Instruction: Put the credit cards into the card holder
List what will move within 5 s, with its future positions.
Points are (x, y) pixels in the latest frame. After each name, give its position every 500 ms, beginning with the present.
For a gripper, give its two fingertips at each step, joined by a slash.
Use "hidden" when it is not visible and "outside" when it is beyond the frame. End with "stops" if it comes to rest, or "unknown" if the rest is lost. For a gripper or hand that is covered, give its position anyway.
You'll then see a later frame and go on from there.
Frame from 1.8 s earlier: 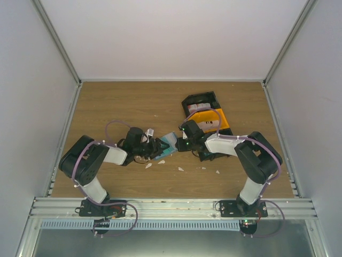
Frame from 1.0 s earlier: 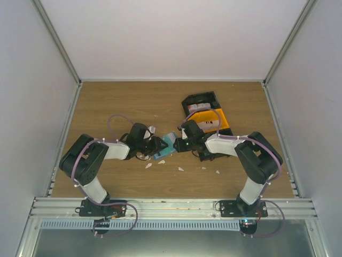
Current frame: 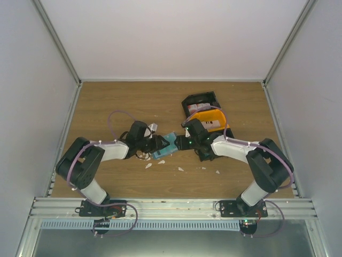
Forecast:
robot's left gripper: (163, 146)/(169, 144) (150, 148)/(156, 145) (144, 152)/(151, 150) (148, 151)/(153, 149) (152, 150)/(157, 148) (152, 149)/(158, 147) (153, 148)/(158, 147) (154, 147)/(159, 146) (156, 147)/(160, 145) (156, 147)/(160, 146) (149, 148)/(154, 147)
robot's right gripper: (175, 142)/(184, 141) (179, 140)/(183, 140) (179, 139)/(182, 139) (178, 139)/(178, 139) (175, 136)/(175, 136) (179, 138)/(187, 137) (176, 138)/(184, 137) (175, 135)/(182, 135) (169, 137)/(174, 136) (163, 144)/(168, 143) (164, 143)/(169, 142)

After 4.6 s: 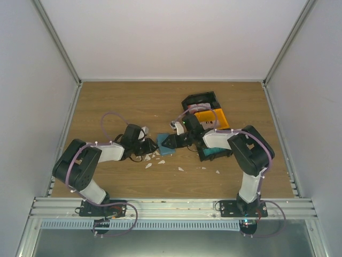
blue card holder: (166, 144) (166, 143) (166, 144) (167, 144) (167, 143) (167, 140) (168, 139) (170, 139) (168, 144) (168, 148) (169, 155)
robot's left gripper: (154, 148)/(158, 147) (150, 148)/(156, 146) (151, 132)/(158, 129) (160, 137)/(163, 135) (157, 143)/(160, 142) (154, 141)/(159, 139) (155, 125)/(163, 123) (159, 136)/(165, 134) (159, 138)/(164, 137) (160, 143)/(165, 142) (160, 151)/(166, 151)
robot's right gripper: (162, 145)/(167, 144) (166, 141)/(170, 140) (160, 145)/(164, 144) (156, 148)/(160, 146) (158, 151)/(162, 150) (169, 150)/(175, 149) (175, 141)/(180, 141) (175, 140)/(181, 138) (171, 142)/(179, 138) (168, 142)/(177, 138) (175, 148)/(182, 146)

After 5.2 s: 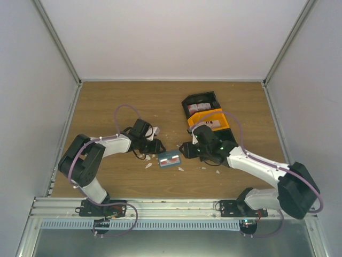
blue card holder: (169, 158) (168, 157) (167, 156) (166, 156) (168, 155) (171, 151) (173, 150) (174, 150) (175, 150) (174, 149) (172, 148)
robot's left gripper: (159, 151)/(165, 150) (159, 155)/(165, 154) (157, 158)/(163, 157) (156, 156)/(162, 155) (157, 156)/(163, 155) (158, 155)/(163, 155) (158, 154)/(164, 153) (162, 146)/(166, 145) (168, 148)/(173, 147) (168, 146)/(173, 146) (163, 146)/(171, 146)
robot's right gripper: (180, 149)/(188, 148) (179, 172)/(180, 171) (175, 156)/(178, 155) (175, 158)/(180, 154) (173, 157)/(178, 153) (181, 145)/(187, 142) (187, 141)/(193, 139) (179, 143)/(183, 141) (180, 153)/(183, 151) (179, 153)/(185, 152) (176, 151)/(179, 151)

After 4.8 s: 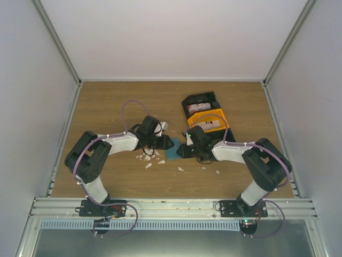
blue card holder: (173, 149) (171, 147) (171, 145) (172, 144) (173, 142) (177, 130) (177, 127) (175, 121) (166, 124) (157, 128) (157, 129)
robot's left gripper: (167, 145)/(173, 145) (158, 153)/(167, 150) (165, 151)/(172, 148) (167, 150)/(171, 149) (169, 148)/(171, 148) (173, 135)/(173, 134) (173, 133)/(174, 133) (161, 129)/(168, 127) (150, 115)/(160, 113) (152, 125)/(158, 119) (153, 125)/(154, 123)
robot's right gripper: (178, 152)/(181, 152) (176, 150)/(178, 150) (177, 148)/(179, 148) (176, 148)/(178, 148) (179, 147)/(184, 147) (181, 141)/(186, 140) (179, 134)/(182, 133) (178, 128)/(180, 127) (175, 125)/(176, 122) (164, 127)/(164, 124) (160, 132)/(161, 122)

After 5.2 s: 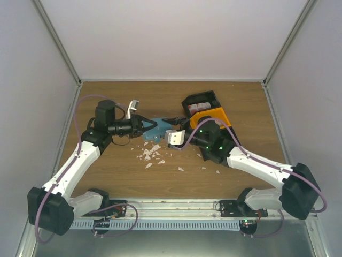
blue card holder: (157, 130) (150, 118) (149, 117) (152, 115) (156, 125) (156, 127) (155, 128) (155, 134) (158, 141) (162, 149) (162, 150)
robot's left gripper: (155, 125)/(156, 124) (145, 114)/(147, 113) (146, 113)/(147, 111) (148, 114)/(150, 112) (155, 129)/(156, 129) (155, 129)/(156, 129) (155, 130)/(156, 130) (154, 133)/(155, 132) (158, 150)/(159, 149) (162, 152)/(163, 151) (162, 152)/(163, 151)
robot's right gripper: (161, 134)/(163, 119) (161, 132)/(170, 120) (157, 116)/(160, 118) (157, 110)/(157, 110) (160, 121)/(160, 121) (168, 133)/(173, 125) (162, 136)/(170, 126) (174, 127)/(182, 124) (170, 141)/(179, 139) (169, 148)/(176, 147) (166, 151)/(175, 150)

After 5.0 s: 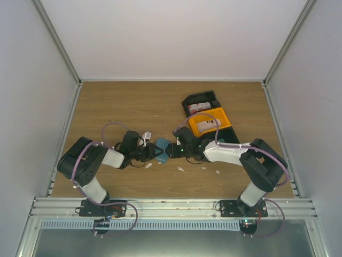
robot's left gripper: (162, 153)/(163, 152) (155, 154)/(163, 151) (148, 149)/(156, 147) (150, 152)/(156, 150) (156, 159)/(161, 157) (143, 151)/(149, 147) (143, 153)/(149, 148) (144, 152)/(149, 148) (146, 156)/(151, 152) (151, 155)/(155, 152) (152, 155)/(156, 152)
robot's right gripper: (166, 151)/(174, 150) (167, 153)/(175, 151) (167, 151)/(173, 150) (171, 152)/(175, 151) (172, 148)/(180, 146) (164, 150)/(171, 146) (168, 149)/(172, 147) (171, 150)/(171, 149) (169, 148)/(169, 148) (166, 149)/(166, 149) (165, 149)/(165, 149)

